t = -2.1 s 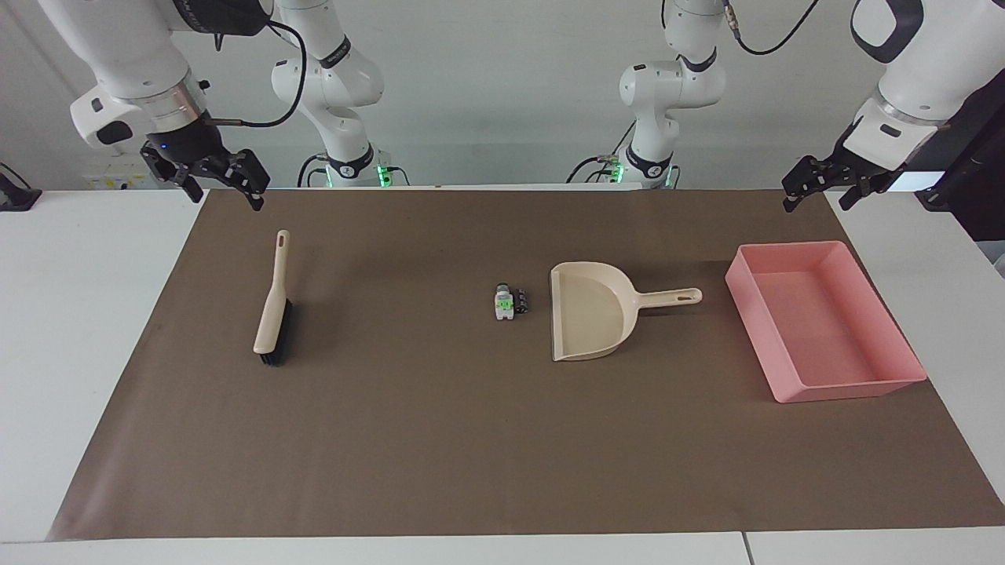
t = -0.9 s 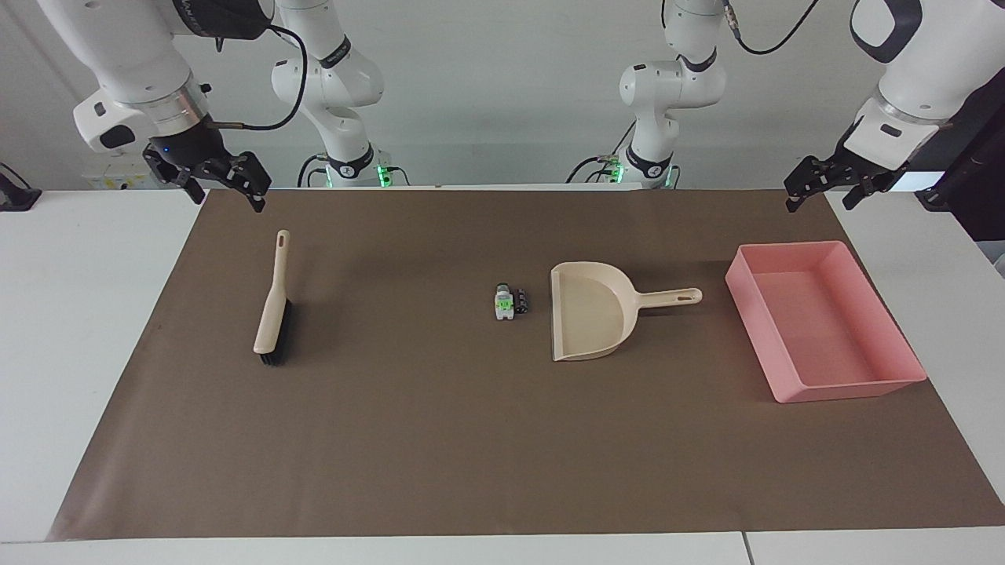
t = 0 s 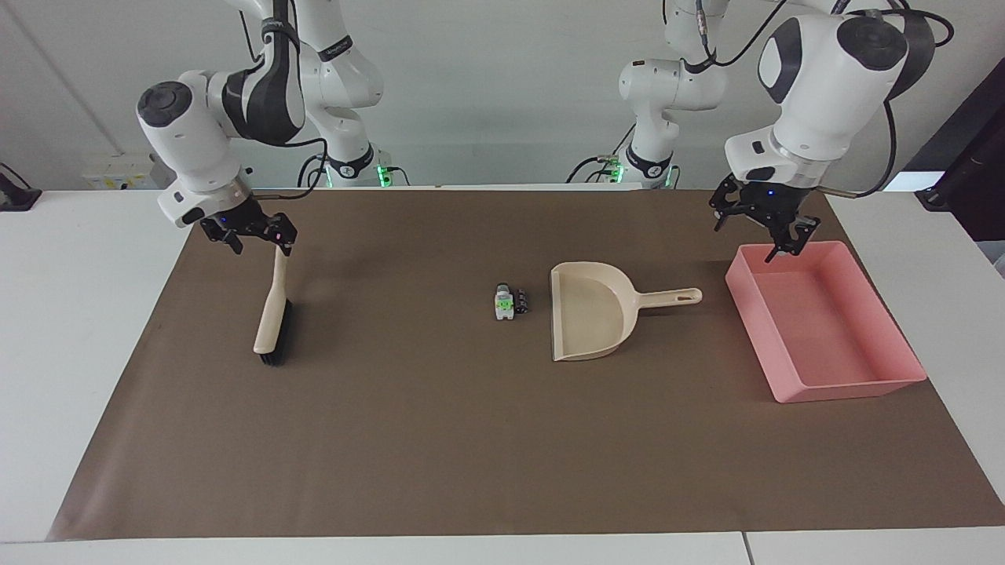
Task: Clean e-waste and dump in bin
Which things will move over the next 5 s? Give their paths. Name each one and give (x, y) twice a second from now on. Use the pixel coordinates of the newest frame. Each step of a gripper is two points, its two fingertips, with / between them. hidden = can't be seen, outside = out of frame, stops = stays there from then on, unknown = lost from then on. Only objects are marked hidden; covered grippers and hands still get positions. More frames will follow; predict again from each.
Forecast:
beige hand brush: (275, 308) (275, 308) (275, 308) (275, 308) (275, 305) (341, 284) (429, 270) (473, 276) (519, 282) (561, 281) (538, 273)
grey, green and orange switch component: (504, 303) (504, 303) (504, 303) (504, 303) (504, 303) (504, 303) (504, 303) (507, 303) (547, 302) (603, 302) (602, 307)
black cylindrical capacitor: (520, 301) (520, 301) (520, 301) (520, 301) (520, 301) (520, 301) (520, 301) (522, 301) (551, 292) (592, 279) (592, 281)
robot's left gripper: (721, 229)/(767, 258) (689, 255)/(716, 290) (664, 278)/(679, 312) (651, 284)/(663, 314) (656, 295)/(660, 307) (668, 287)/(671, 300) (645, 284)/(647, 297) (641, 283)/(644, 296) (641, 284)/(643, 297) (642, 286)/(644, 298) (642, 293)/(645, 305)
robot's right gripper: (241, 250)/(286, 252) (256, 267)/(298, 267) (261, 268)/(299, 268) (277, 269)/(291, 269) (279, 264)/(291, 264) (349, 239)/(362, 240) (422, 229)/(433, 229) (459, 240)/(470, 240) (509, 247)/(520, 246) (553, 244)/(563, 240) (541, 232)/(552, 229)

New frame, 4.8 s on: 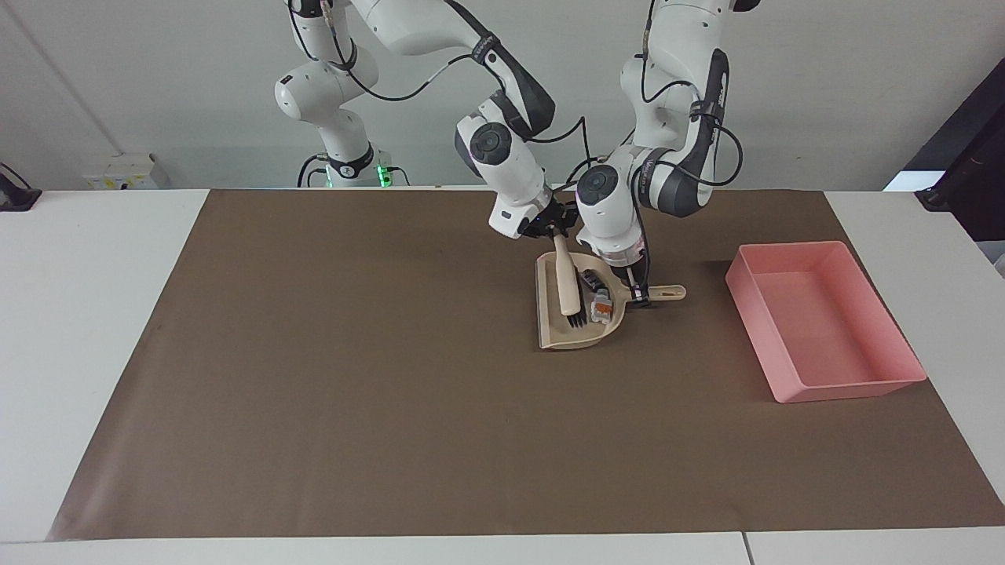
beige hand brush: (567, 278) (476, 262) (350, 281) (285, 300) (268, 304) stops
beige dustpan: (587, 300) (589, 297) (673, 282) (799, 271) (871, 269) (890, 278) (898, 284) (903, 283) (925, 281) (939, 278) (935, 276)
grey, green and orange switch component: (601, 306) (603, 307) (688, 290) (815, 276) (891, 272) (912, 277) (897, 286) (797, 319) (788, 322) stops
black cylindrical capacitor: (592, 281) (593, 281) (673, 263) (791, 250) (864, 245) (878, 258) (809, 334) hidden hidden hidden hidden
robot's left gripper: (642, 291)/(645, 303) (641, 293)/(644, 305) (736, 269)/(742, 283) (868, 251)/(880, 264) (949, 240)/(961, 253) (980, 239)/(992, 253) (983, 242)/(993, 256) (992, 229)/(1001, 244) outside outside (990, 207)/(1000, 222)
robot's right gripper: (555, 239)/(565, 235) (478, 218)/(490, 216) (350, 234)/(362, 235) (282, 259)/(295, 258) (268, 266)/(280, 265) (271, 268)/(282, 267) (239, 272)/(281, 270) (178, 228)/(232, 233) (159, 181)/(211, 197) (172, 187)/(224, 200) (173, 186)/(226, 200)

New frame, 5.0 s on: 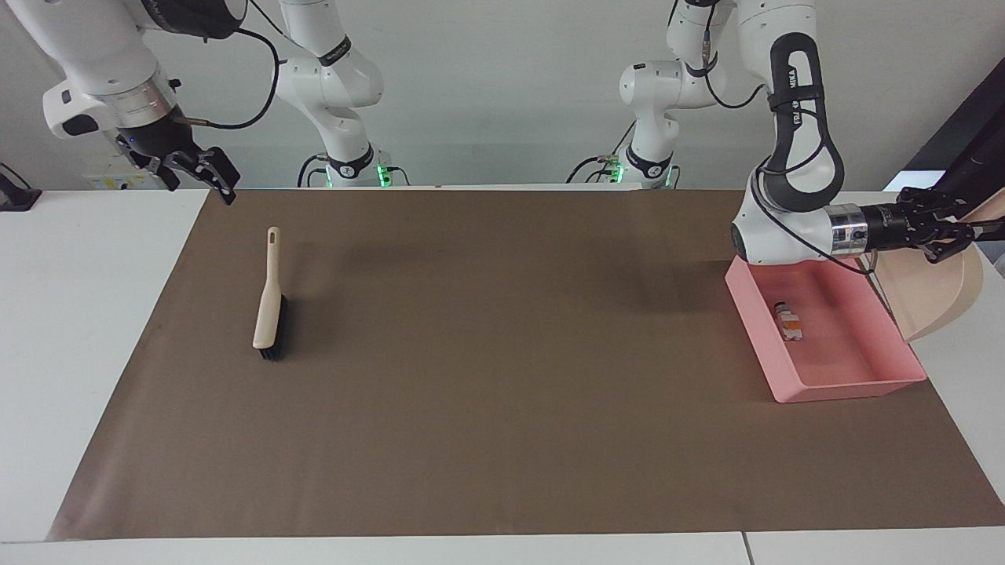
beige dustpan: (934, 276) (922, 274) (895, 255) (801, 259) (703, 276) (624, 292) (600, 297) stops
robot's left gripper: (991, 206)/(1001, 221) (974, 205)/(984, 221) (985, 182)/(996, 196) (879, 215)/(890, 228) (764, 257)/(768, 271) (683, 281)/(685, 294) (659, 287)/(660, 299) (667, 266)/(677, 294) (720, 245)/(753, 273) (772, 225)/(818, 244) (784, 231)/(833, 233)

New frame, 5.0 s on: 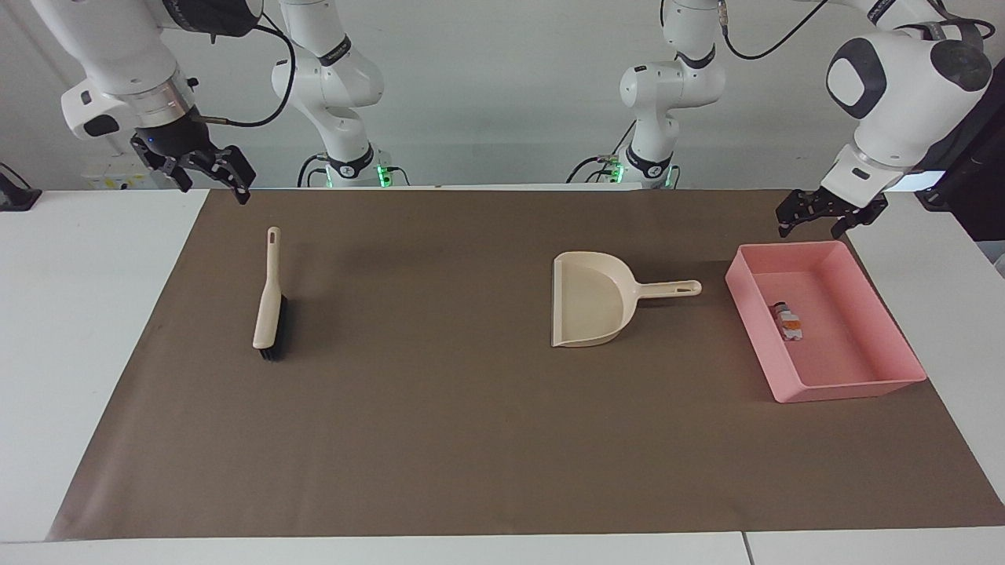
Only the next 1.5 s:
robot's left gripper: (785, 232)/(834, 233) (805, 226)/(855, 221) (813, 196)/(864, 191) (805, 194)/(856, 190)

